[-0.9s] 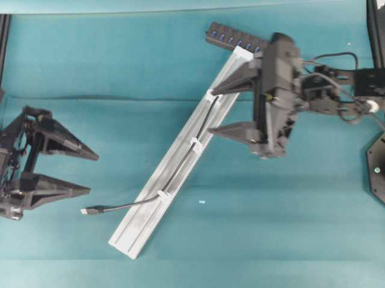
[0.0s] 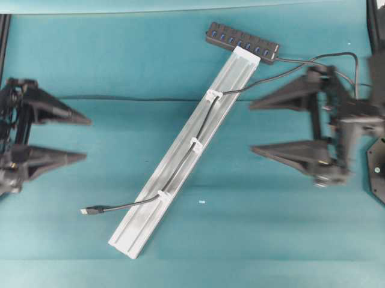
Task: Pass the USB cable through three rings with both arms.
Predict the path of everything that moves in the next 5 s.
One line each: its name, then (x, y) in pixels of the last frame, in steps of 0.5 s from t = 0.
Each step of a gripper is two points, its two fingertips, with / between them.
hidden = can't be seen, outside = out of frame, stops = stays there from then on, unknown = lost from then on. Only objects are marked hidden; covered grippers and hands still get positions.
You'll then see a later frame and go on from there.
robot's left gripper: (88, 117)/(80, 161) (88, 105)/(83, 148) (86, 105)/(82, 148) (84, 104)/(79, 147) (86, 102)/(82, 144) (86, 102)/(82, 144) (81, 101)/(77, 143) (72, 97)/(67, 141) (65, 113)/(56, 157) (60, 111)/(51, 156) (59, 111)/(50, 155)
robot's right gripper: (257, 152)/(255, 102) (287, 176)/(279, 126) (293, 172)/(286, 121) (295, 171)/(288, 120) (300, 159)/(295, 106) (303, 159)/(298, 107) (287, 167)/(281, 120) (280, 172)/(274, 127) (289, 170)/(283, 124) (292, 162)/(287, 117) (301, 155)/(295, 109)

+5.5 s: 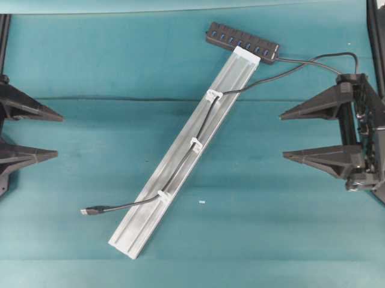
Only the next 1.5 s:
robot's right gripper: (289, 157)/(285, 113) (281, 154)/(278, 111) stops

